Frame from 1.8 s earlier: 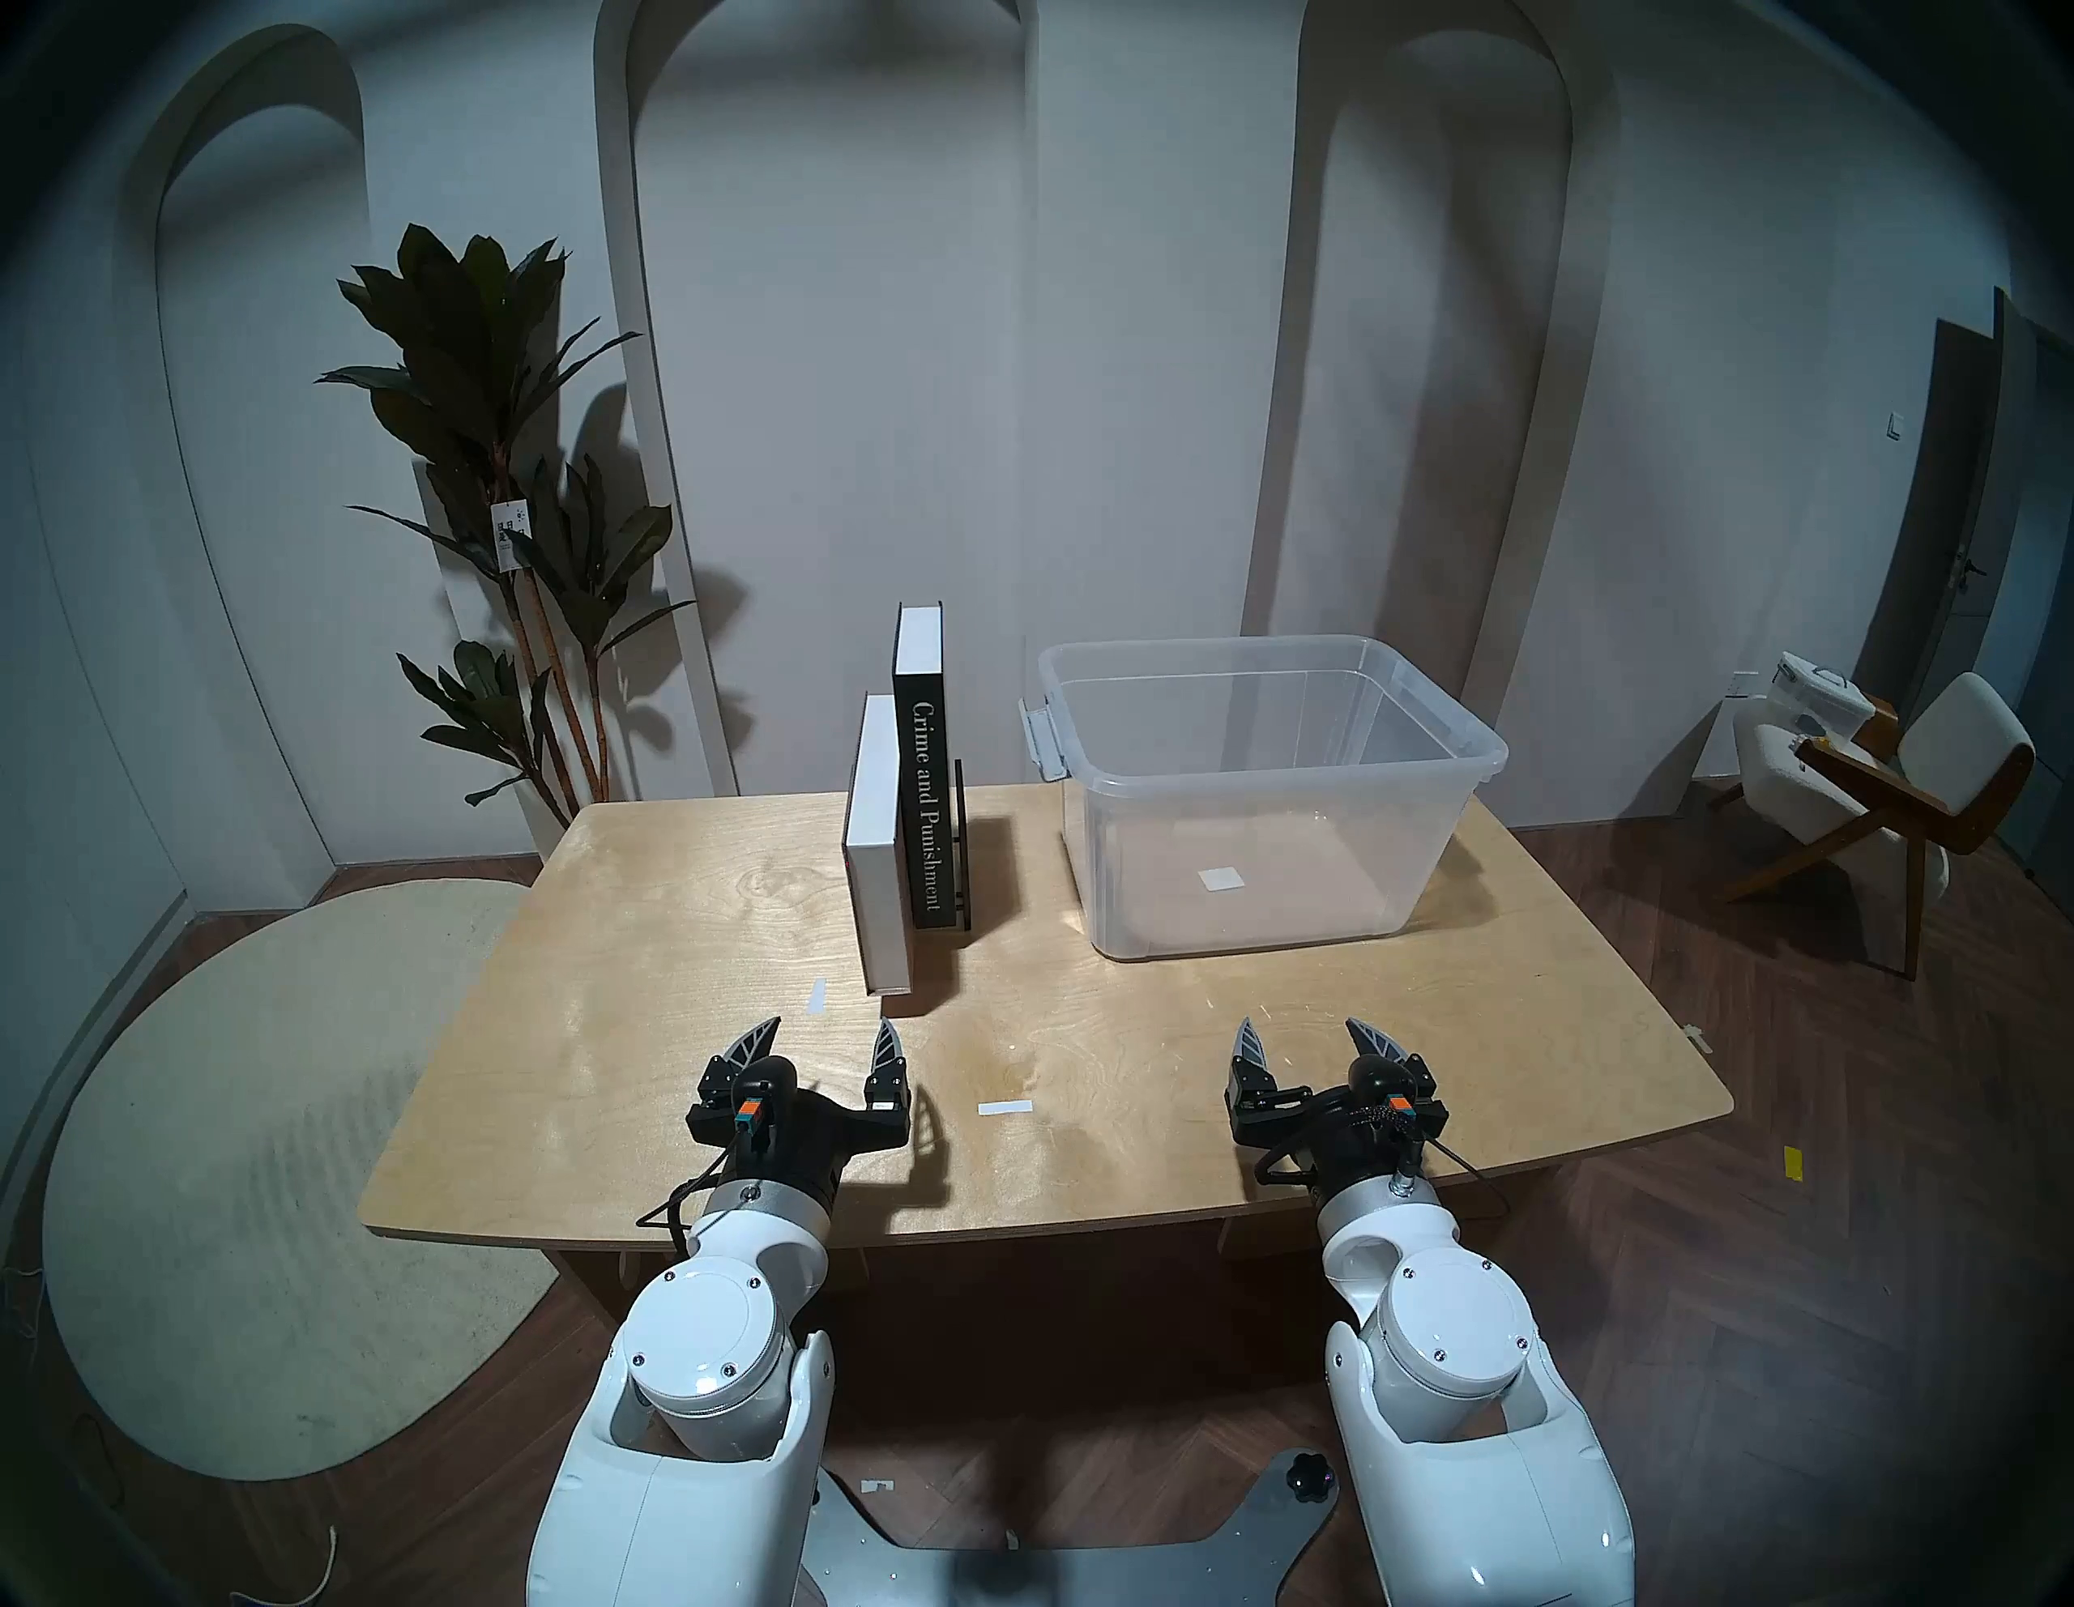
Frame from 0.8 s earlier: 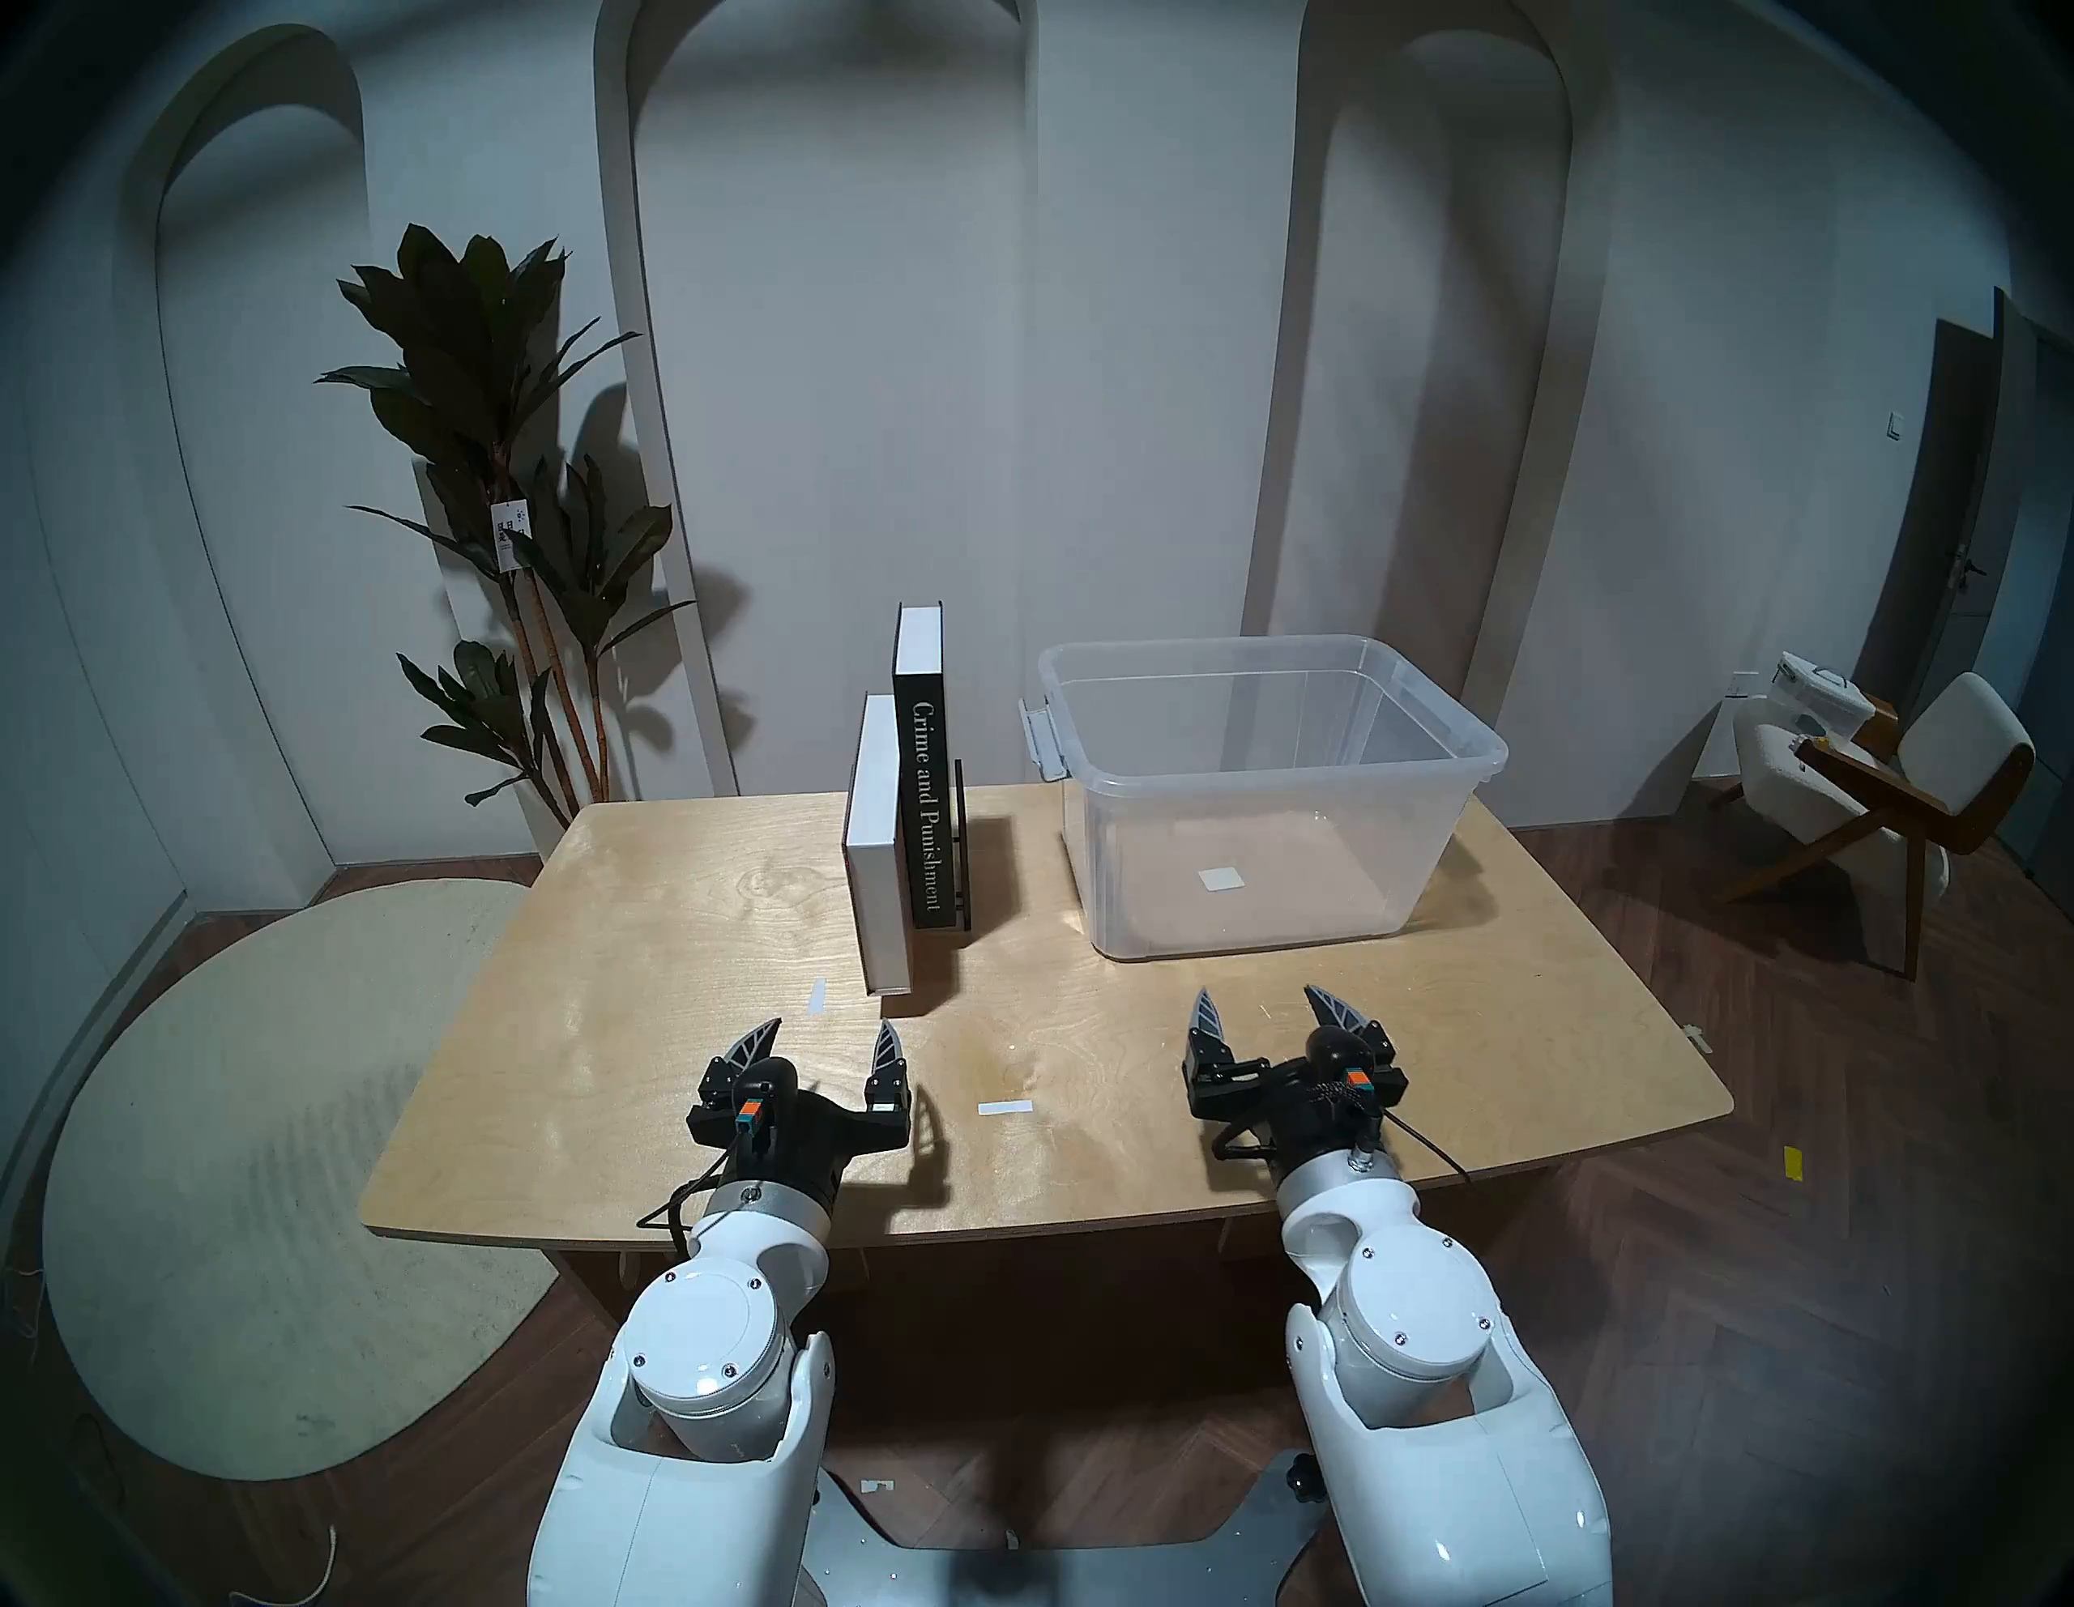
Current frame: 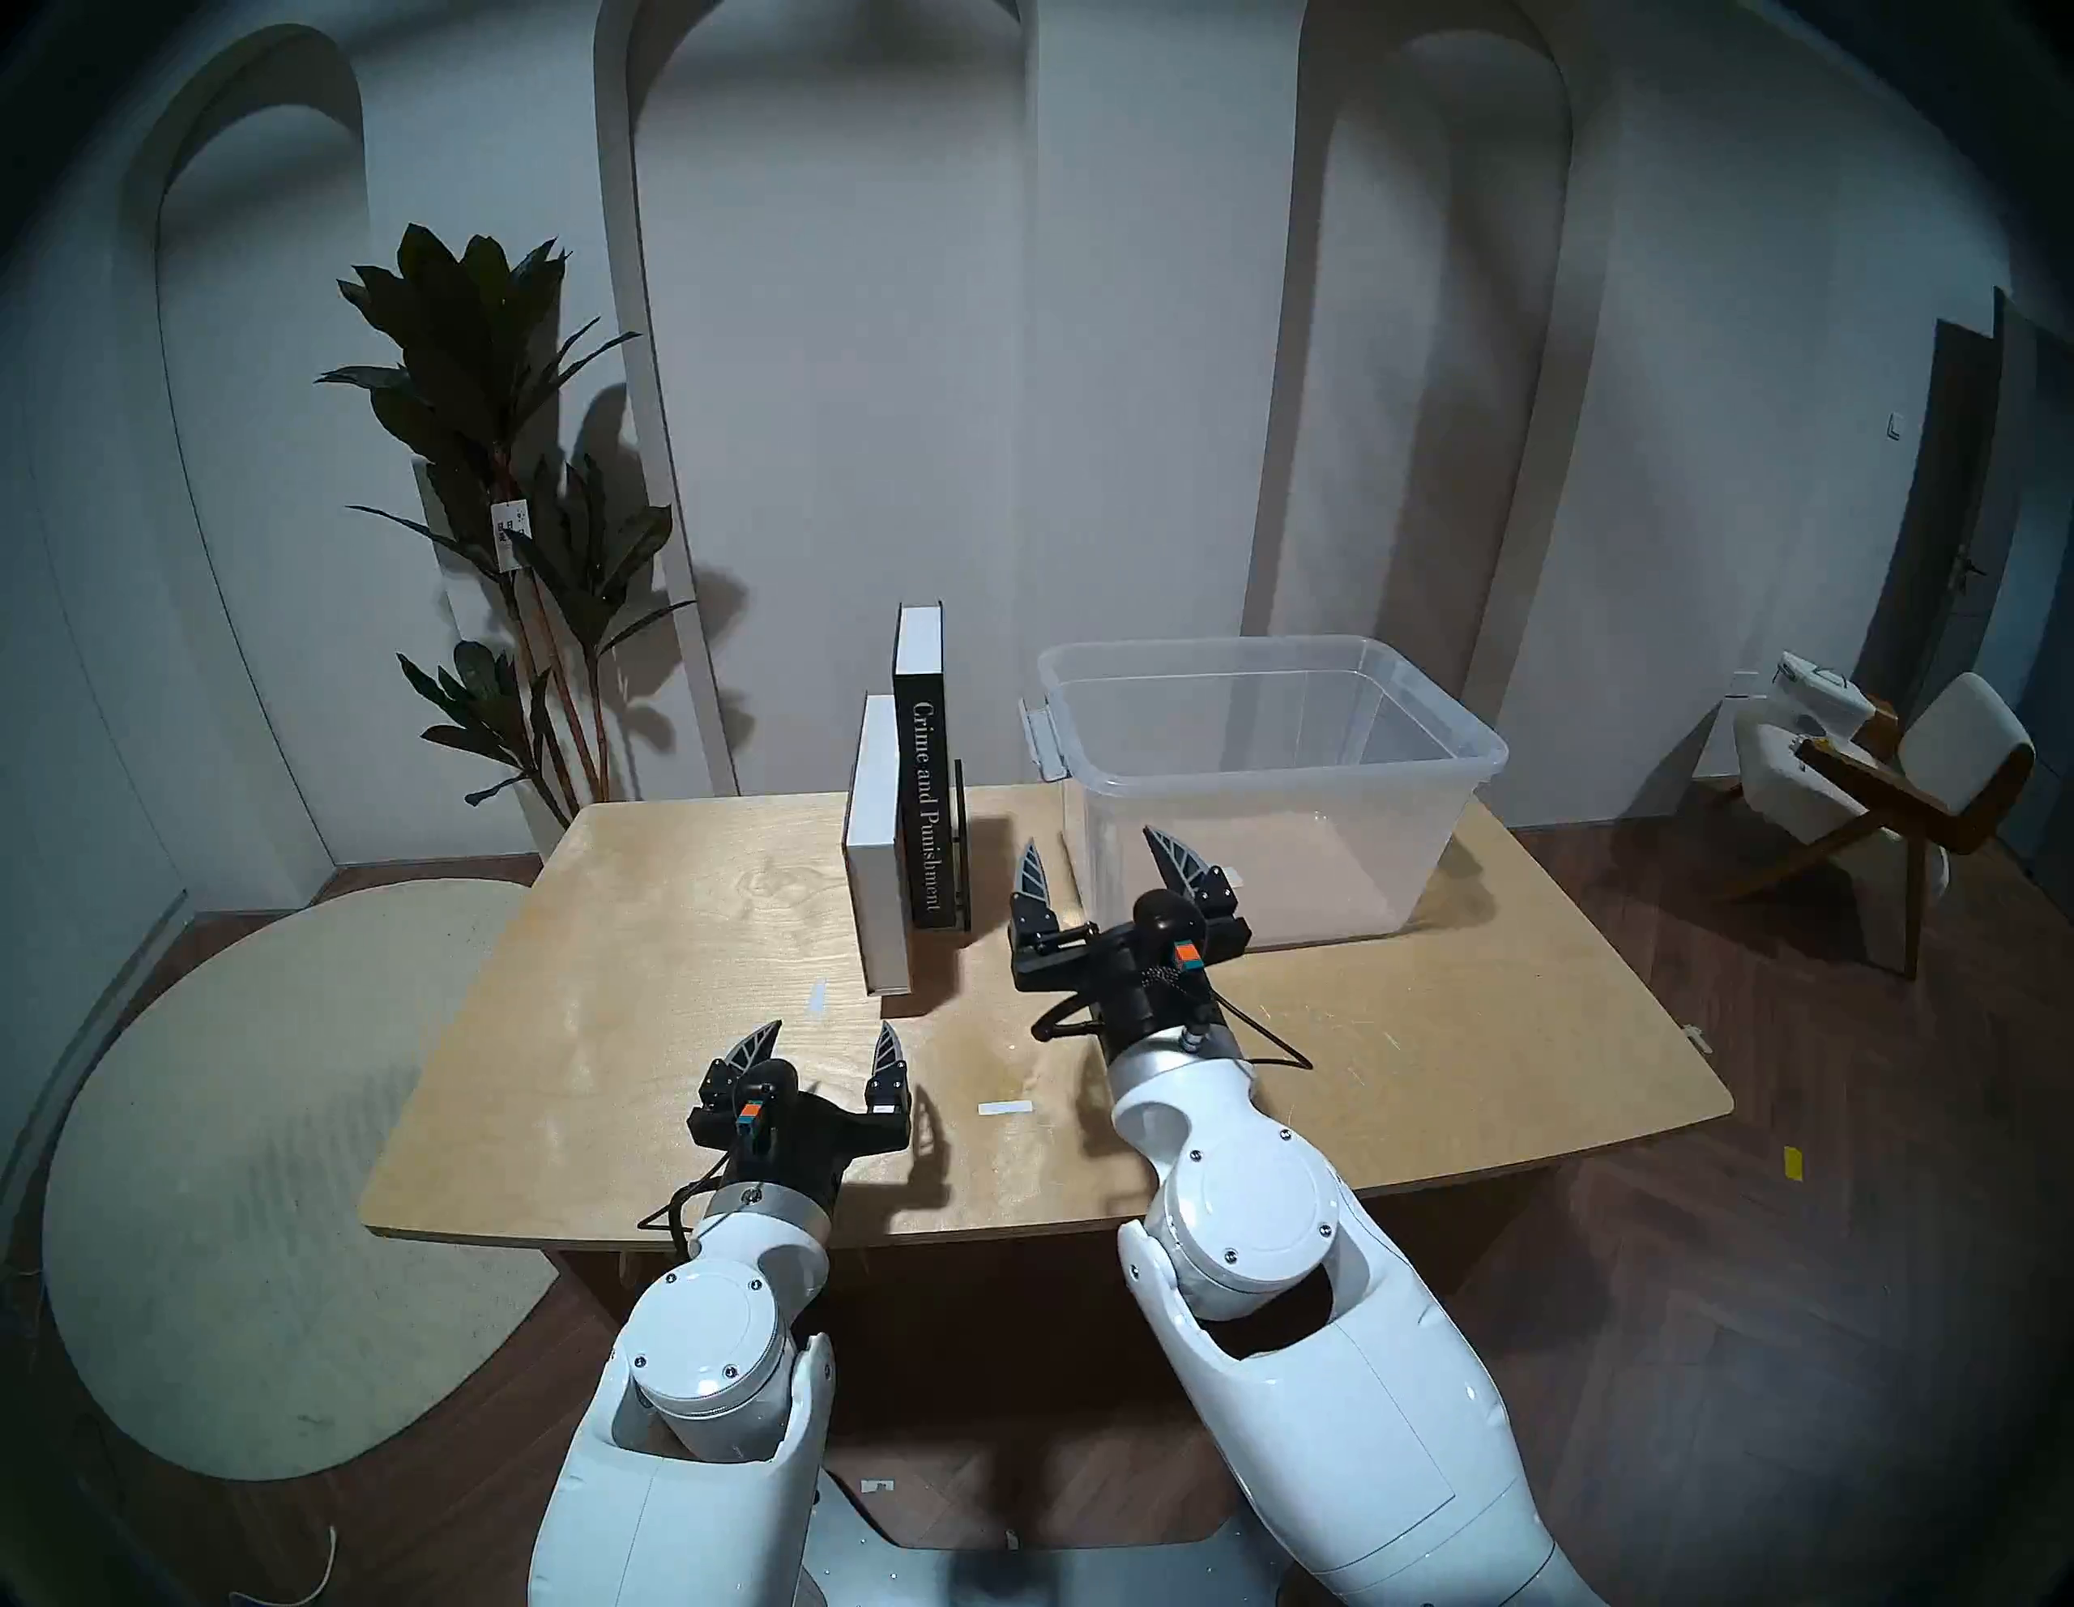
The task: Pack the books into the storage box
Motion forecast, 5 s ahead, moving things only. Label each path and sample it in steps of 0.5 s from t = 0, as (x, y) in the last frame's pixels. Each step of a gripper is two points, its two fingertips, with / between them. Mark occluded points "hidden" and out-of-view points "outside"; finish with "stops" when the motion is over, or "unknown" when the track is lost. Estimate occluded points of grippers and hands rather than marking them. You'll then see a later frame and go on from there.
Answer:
black hardcover book: (924, 765) (924, 765) (924, 765) (924, 765) (924, 765) (926, 764) (940, 761) (946, 748) (929, 641) (940, 509) (1033, 438)
pink illustrated book: (878, 839) (878, 839) (878, 839) (878, 839) (878, 839) (878, 839) (878, 839) (901, 839) hidden hidden (920, 839)
robot's right gripper: (1145, 842)/(1038, 855) (1099, 768)/(989, 782) (1040, 751)/(937, 770) (987, 734)/(887, 756) (969, 713)/(872, 734) (976, 709)/(884, 723) (984, 699)/(896, 710) (964, 688)/(933, 692) (945, 604)/(911, 604) (953, 489)/(915, 481) (1052, 440)/(1014, 424)

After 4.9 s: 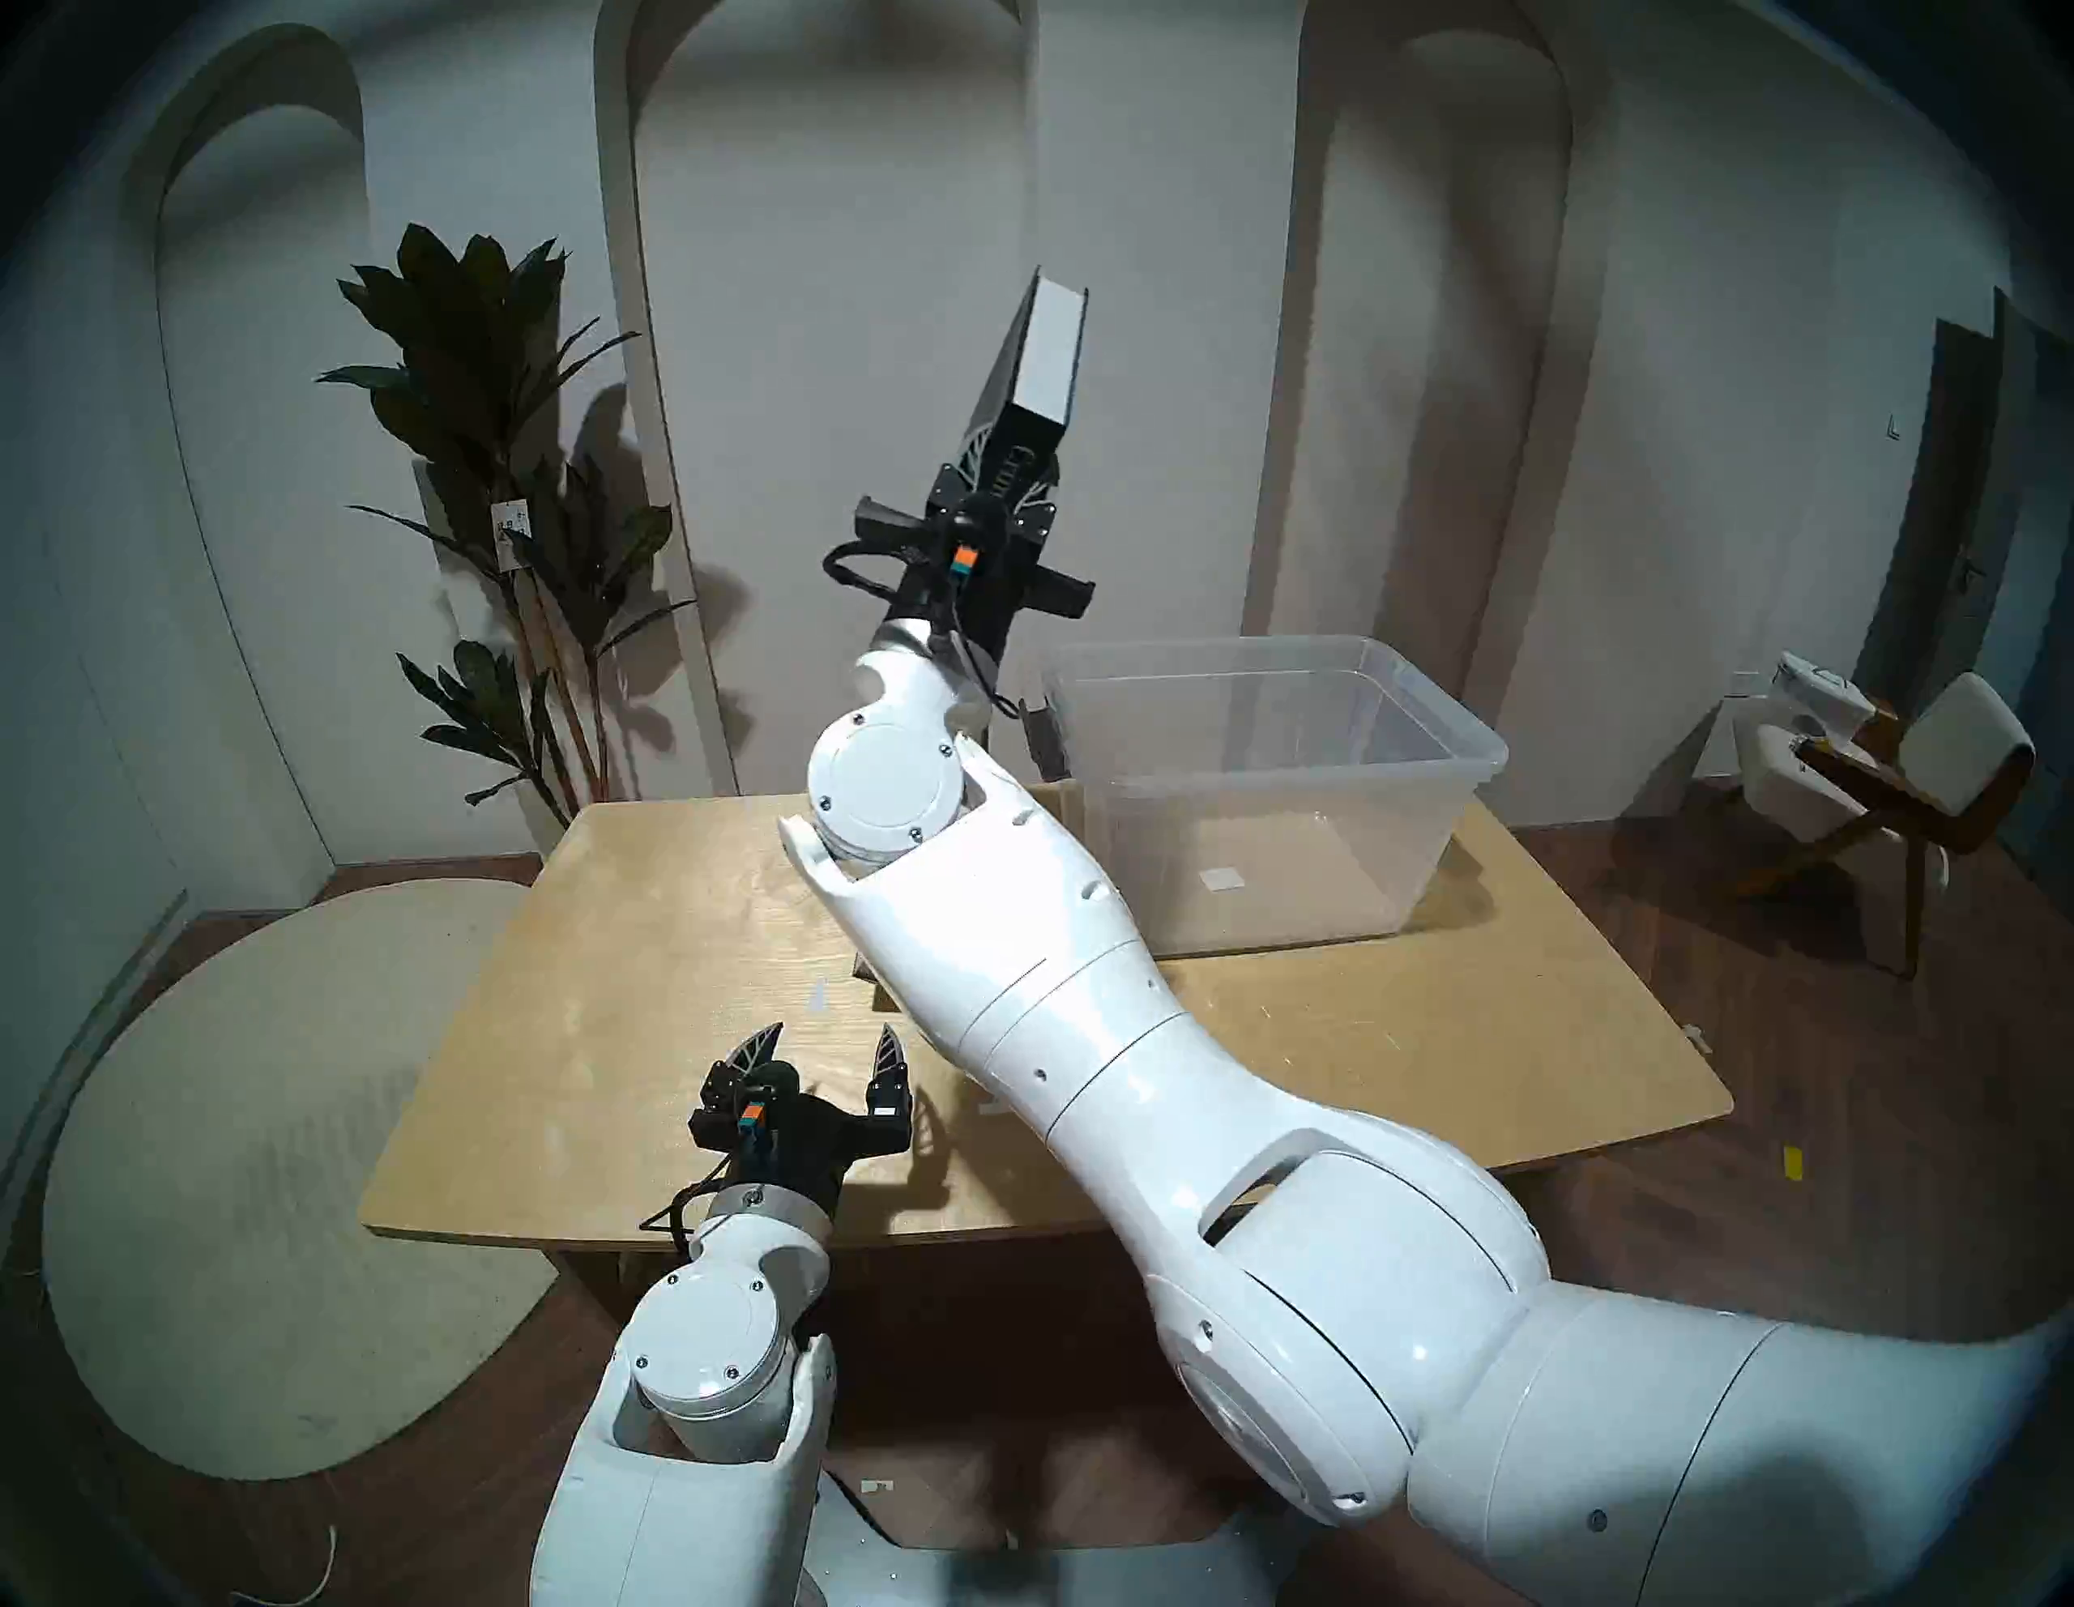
black hardcover book: (1005, 447) (1144, 402) (1277, 431) (1322, 505) (1282, 604) (1241, 702) (1217, 795) (1257, 868) stops
robot's right gripper: (1025, 448)/(986, 434) (1181, 403)/(1145, 379) (1346, 434)/(1318, 402) (1417, 497)/(1393, 464) (1415, 556)/(1392, 528) (1362, 585)/(1338, 561) (1371, 648)/(1309, 587) (1351, 627)/(1292, 570) (1411, 597)/(1345, 551) (1592, 632)/(1500, 603) (1685, 679)/(1589, 662)

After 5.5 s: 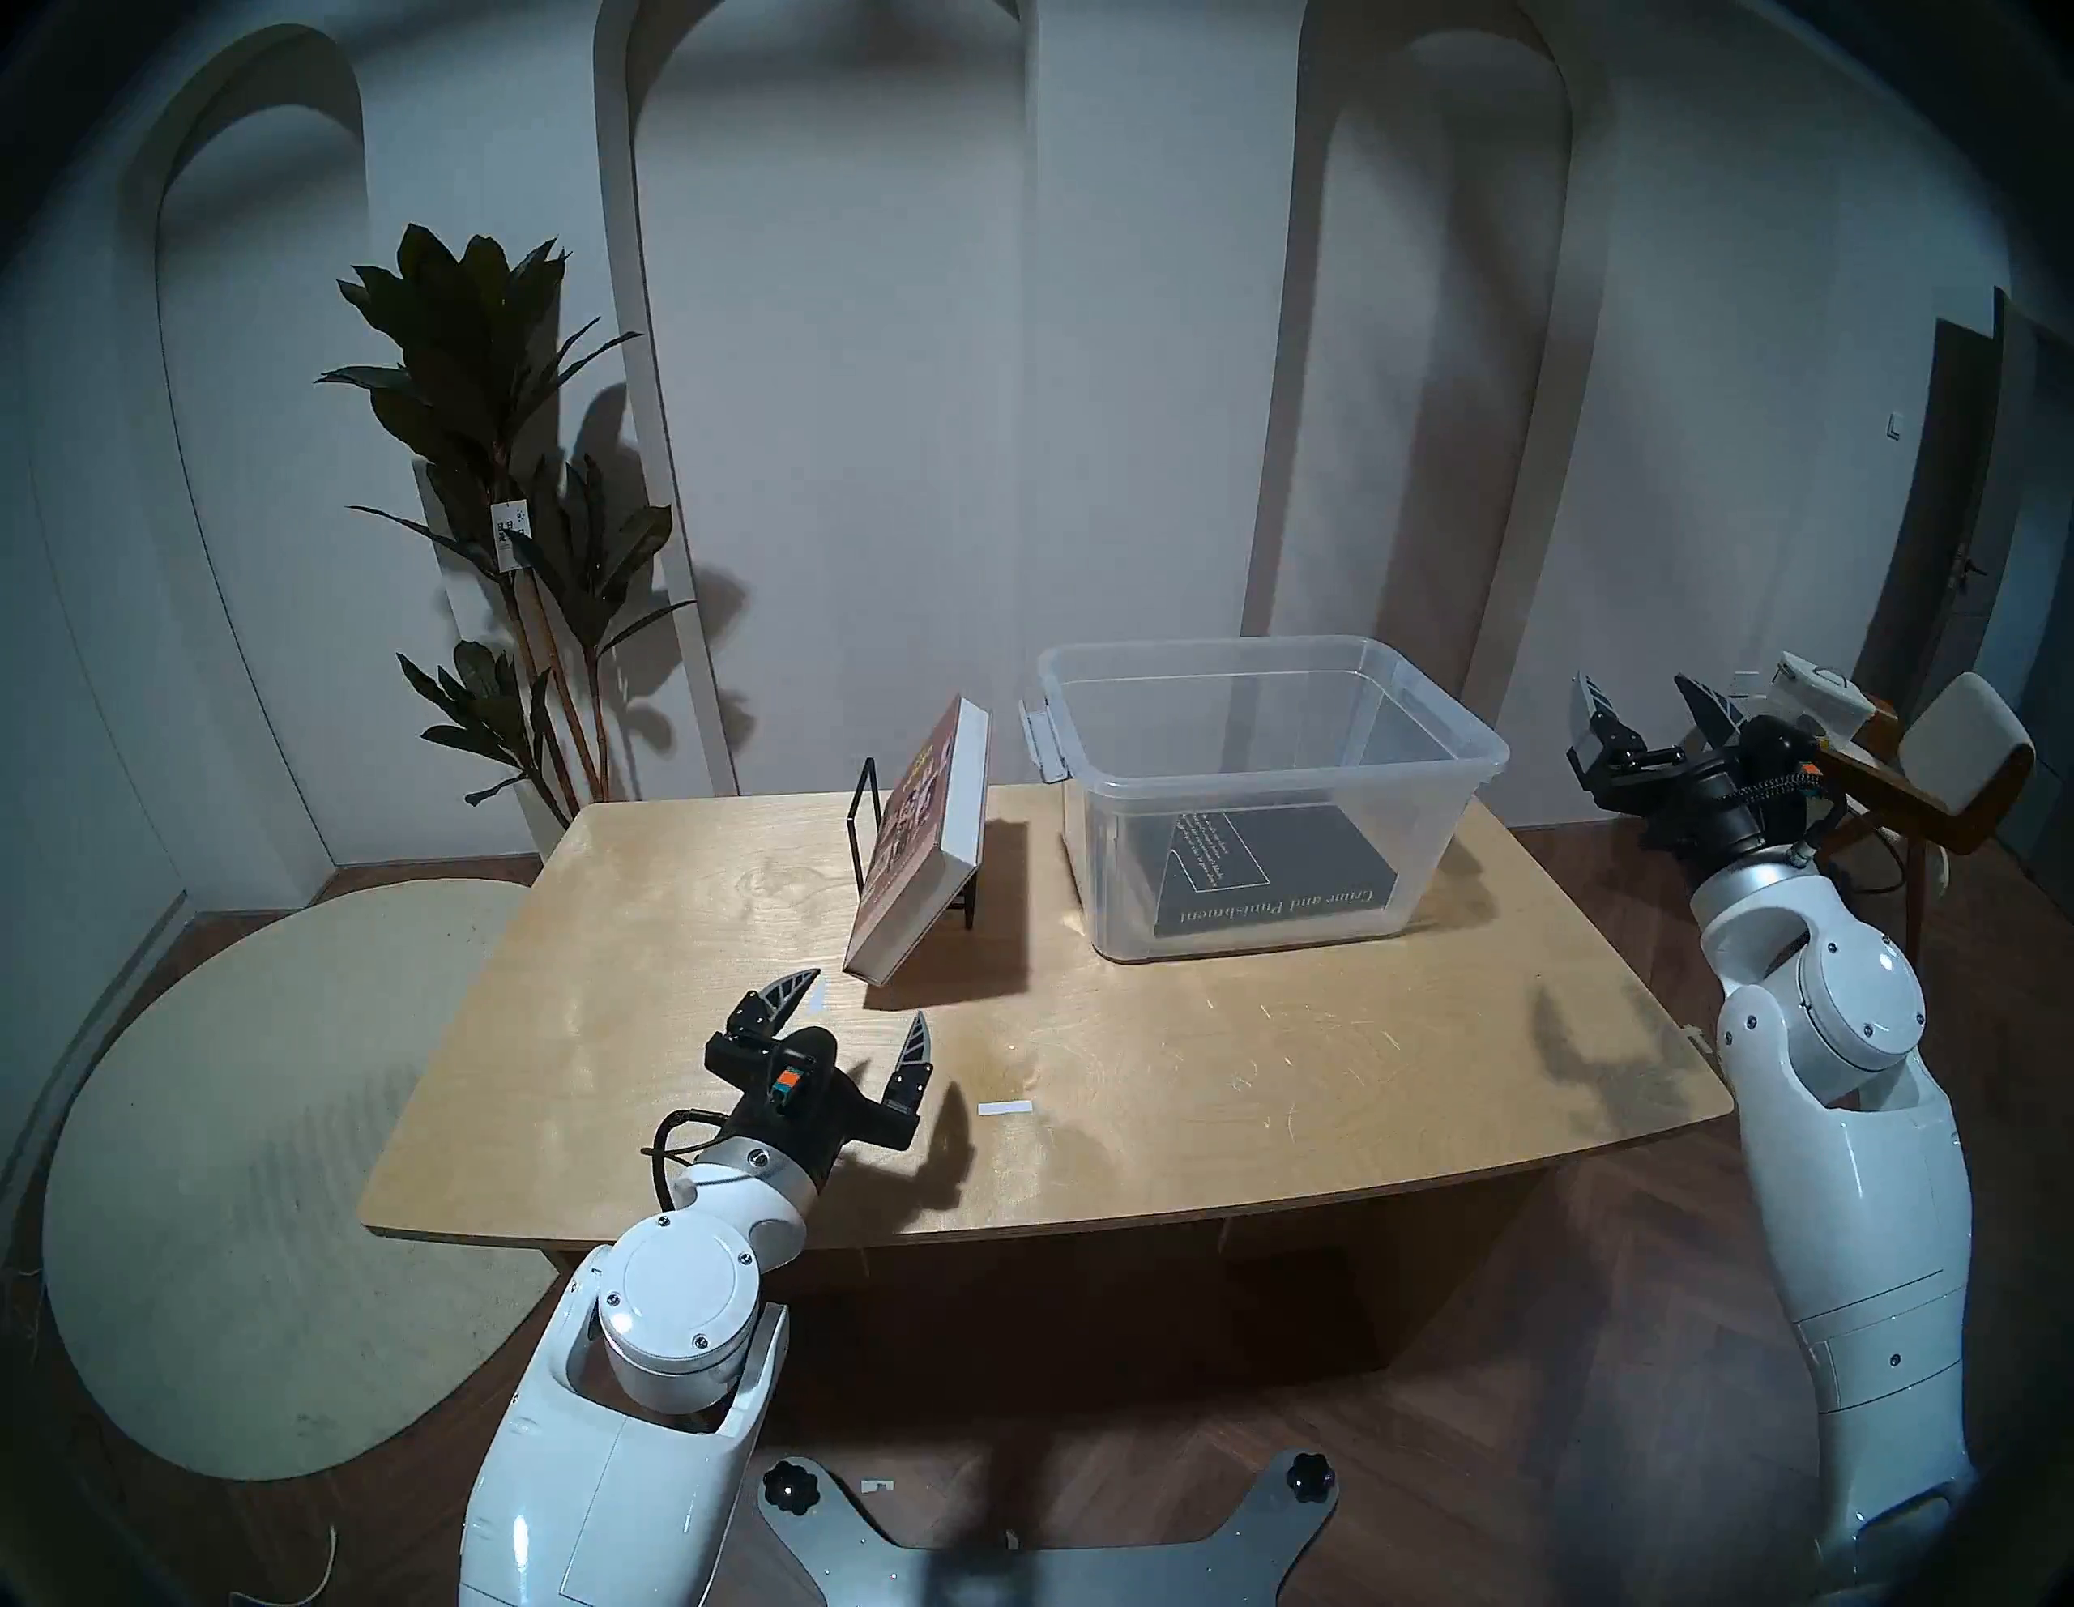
robot's left gripper: (810, 970)/(906, 1004) (847, 965)/(933, 1019) (871, 933)/(953, 988) (864, 925)/(950, 963) (895, 918)/(982, 961) (886, 925)/(976, 964) (889, 938)/(977, 969) (864, 920)/(957, 951) (851, 905)/(942, 936) (870, 889)/(957, 921) (865, 877)/(951, 907)
robot's right gripper: (1677, 677)/(1582, 673) (1663, 697)/(1570, 696) (1660, 691)/(1566, 694) (1676, 700)/(1579, 704) (1673, 699)/(1577, 699) (1660, 710)/(1566, 713) (1628, 753)/(1533, 756) (1632, 739)/(1536, 742) stops

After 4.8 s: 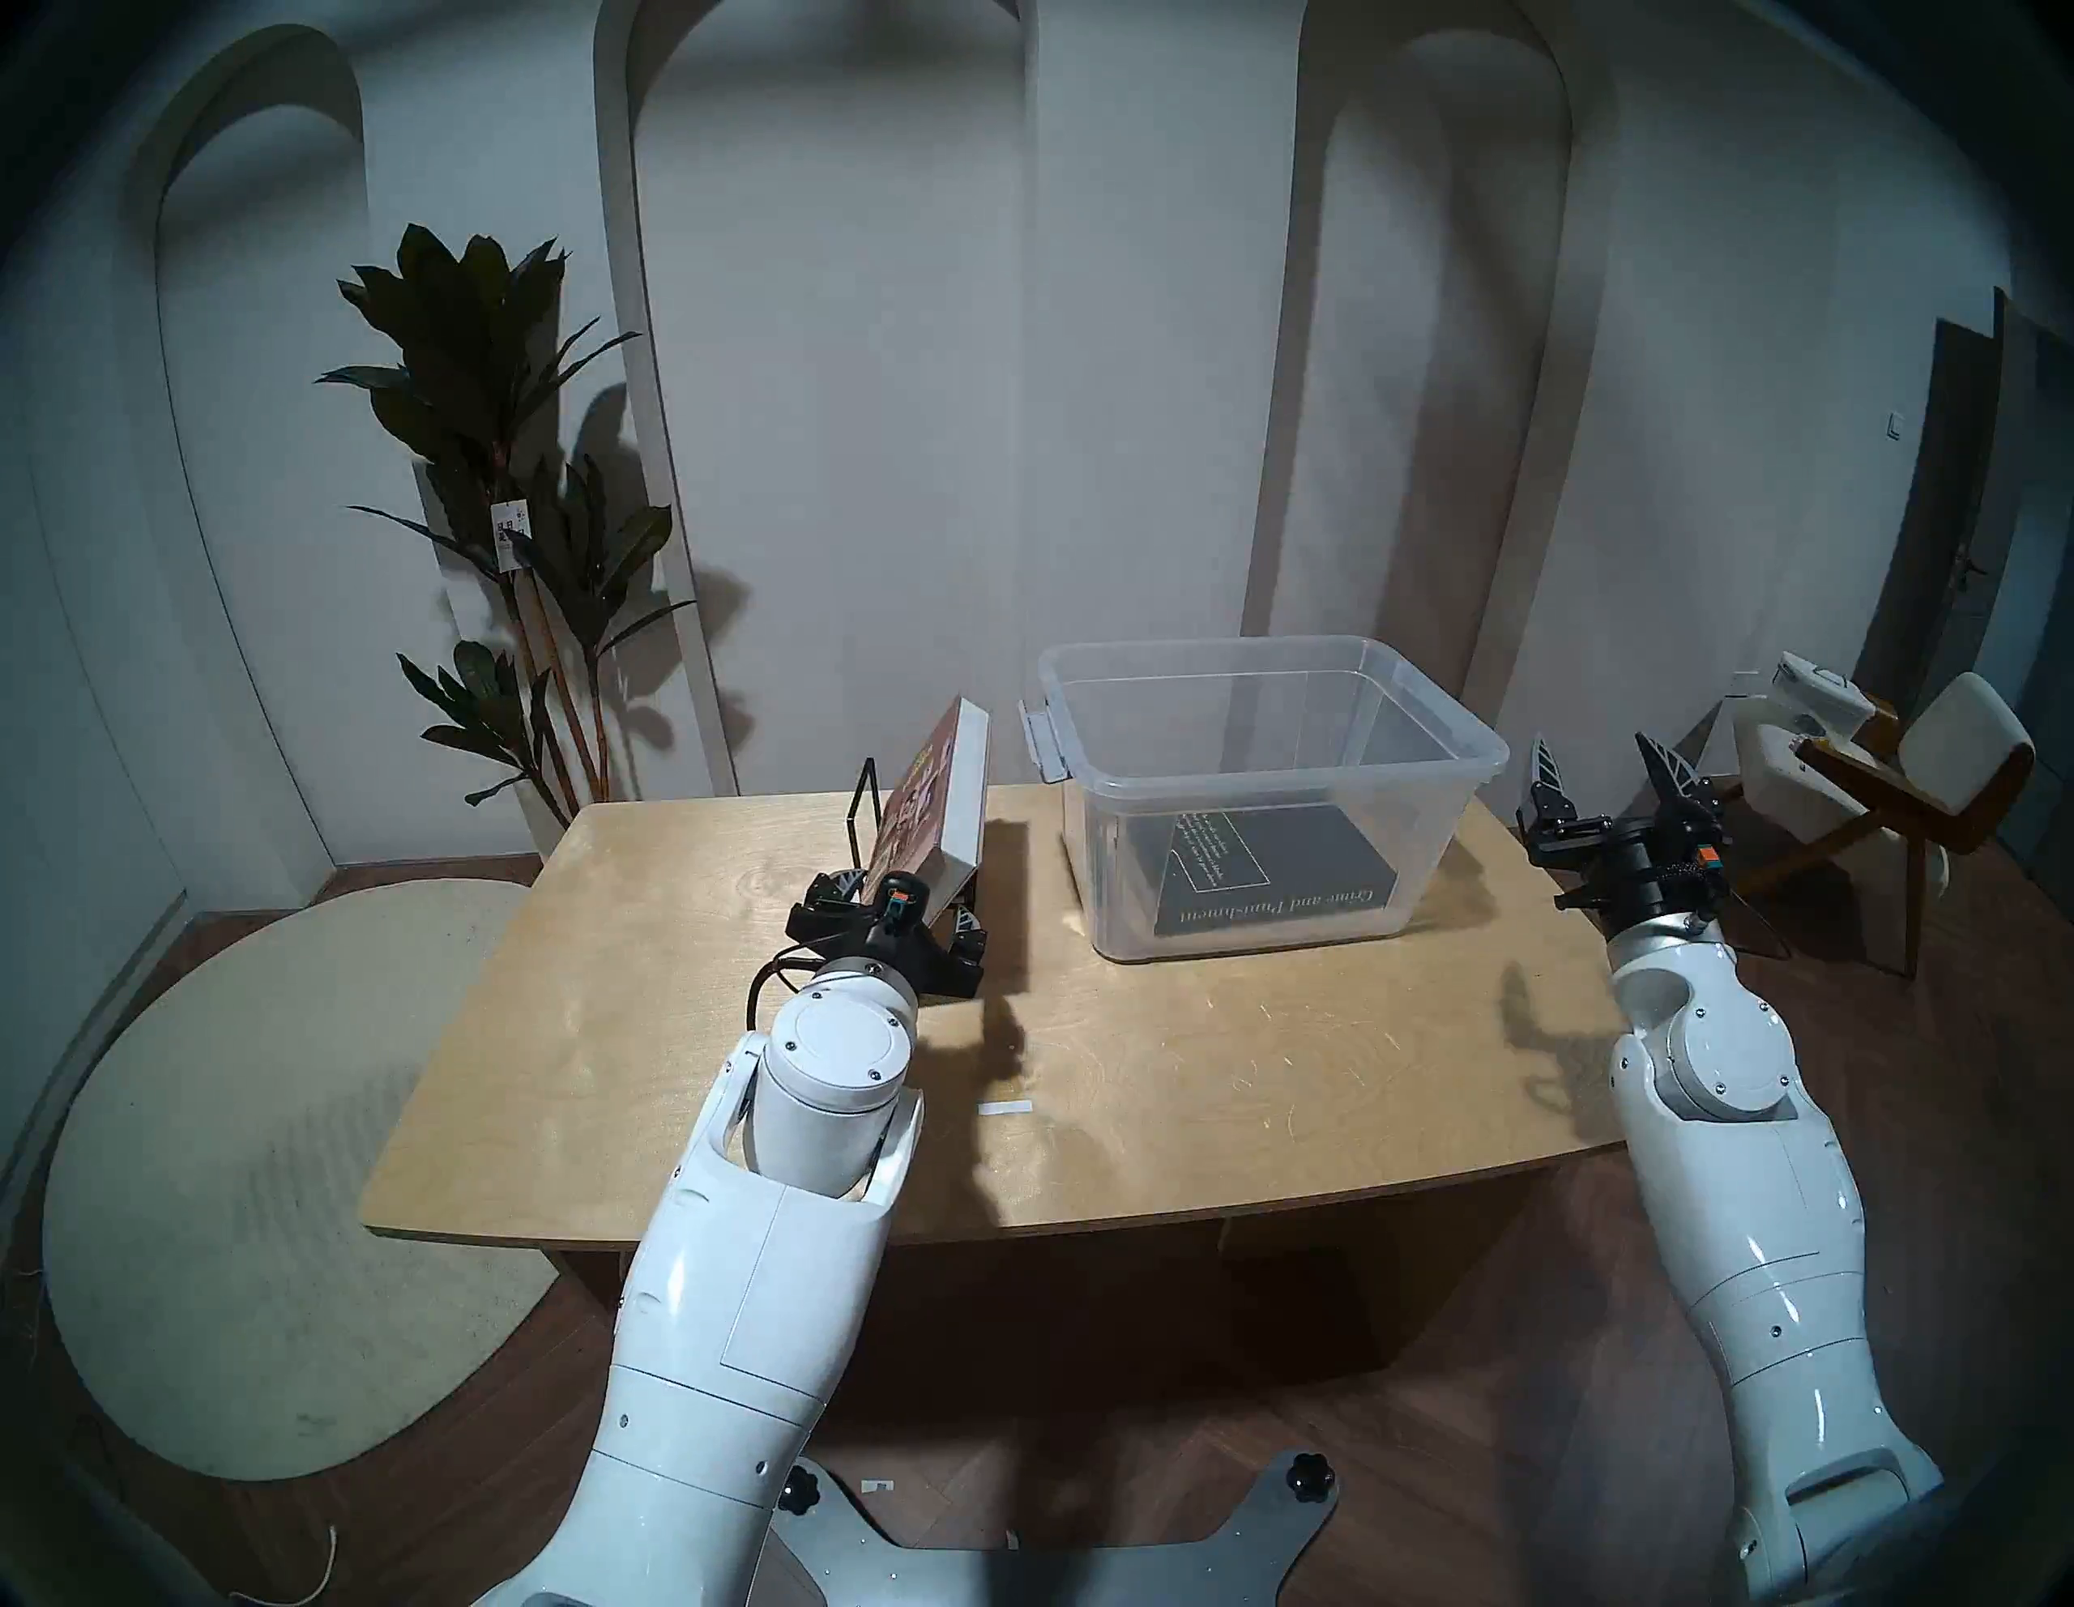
pink illustrated book: (924, 836) (930, 824) (913, 784) (897, 702) (937, 619) (1063, 630) (1170, 639) (1204, 643) (1230, 653) (1254, 673) (1285, 684)
robot's left gripper: (866, 875)/(952, 906) (865, 878)/(950, 905) (889, 854)/(922, 866) (817, 768)/(852, 783) (866, 695)/(898, 719) (968, 666)/(988, 701) (1070, 654)/(1078, 694) (1117, 644)/(1123, 683) (1133, 656)/(1138, 694) (1156, 668)/(1159, 705) (1197, 671)/(1195, 707)
robot's right gripper: (1636, 735)/(1540, 738) (1636, 735)/(1540, 737) (1636, 735)/(1540, 737) (1636, 735)/(1540, 737) (1636, 734)/(1540, 737) (1636, 735)/(1540, 737) (1636, 736)/(1540, 738) (1636, 736)/(1541, 738) (1697, 743)/(1602, 738) (1733, 743)/(1639, 734) (1739, 741)/(1645, 732)

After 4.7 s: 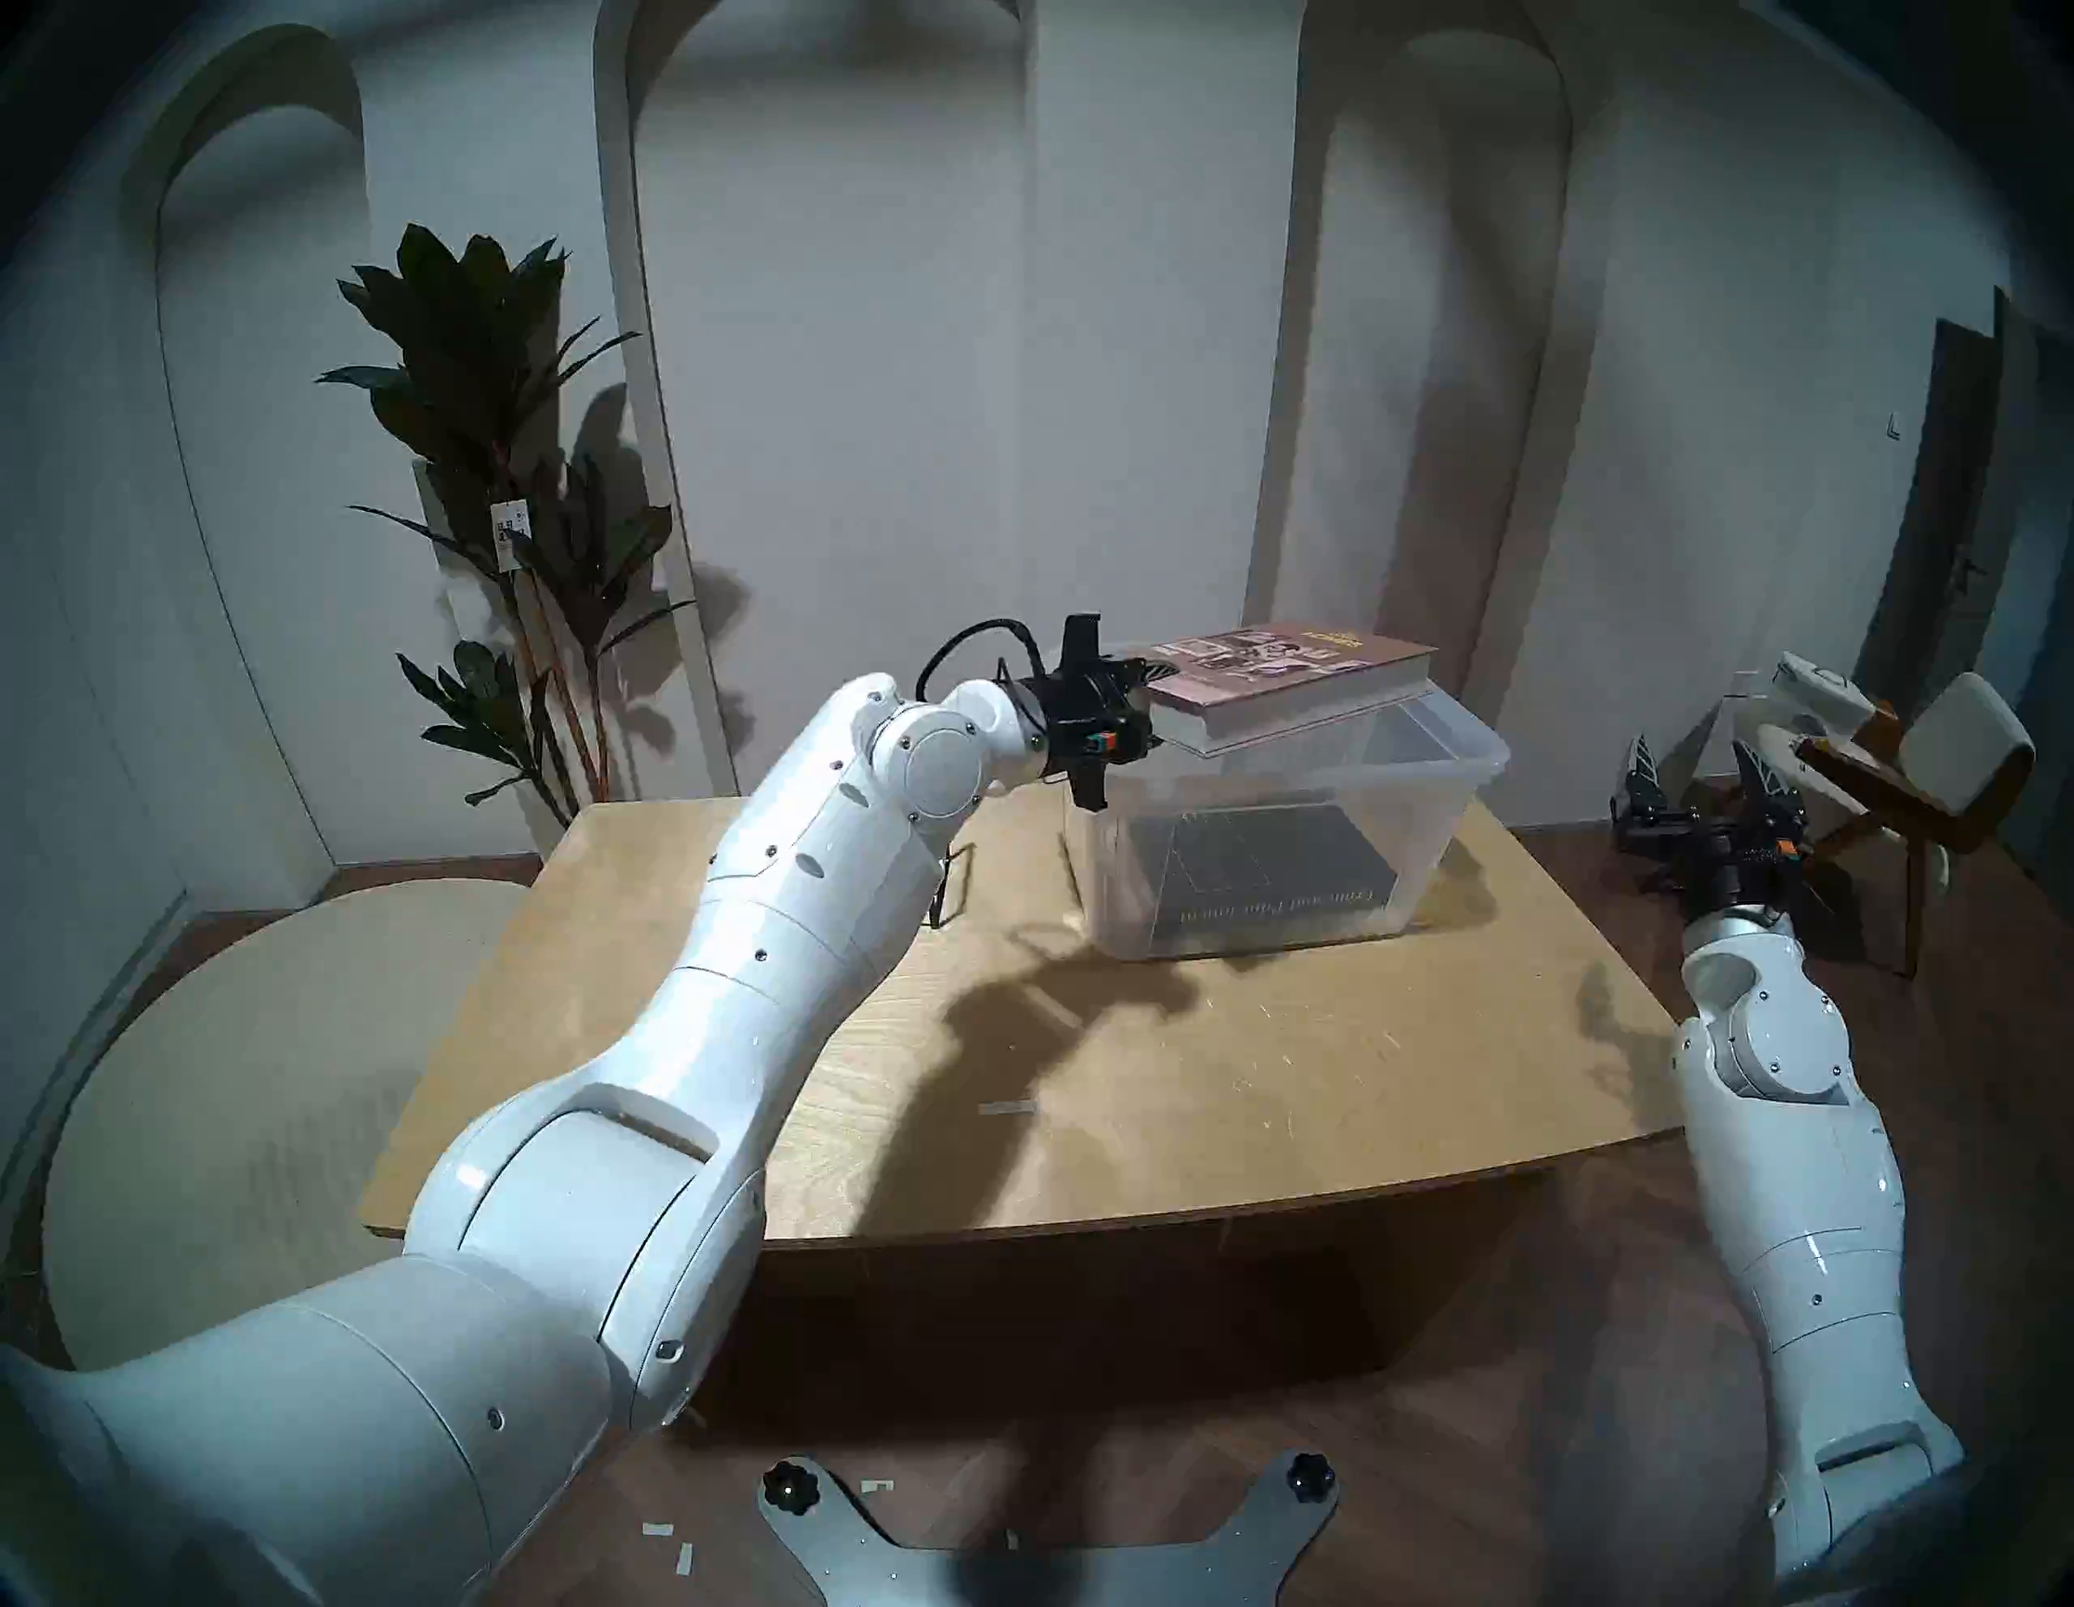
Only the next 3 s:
pink illustrated book: (1267, 680) (1296, 687) (1273, 752) (1238, 846) stops
robot's left gripper: (1173, 671)/(1174, 707) (1204, 672)/(1202, 708) (1205, 656)/(1201, 691) (1106, 581)/(1076, 665) (916, 501)/(925, 593) (808, 536)/(846, 622) (776, 553)/(840, 629)
robot's right gripper: (1736, 742)/(1643, 733) (1740, 741)/(1646, 731) (1739, 739)/(1645, 730) (1737, 738)/(1644, 729) (1736, 738)/(1643, 730) (1772, 700)/(1684, 685) (1734, 704)/(1650, 692)

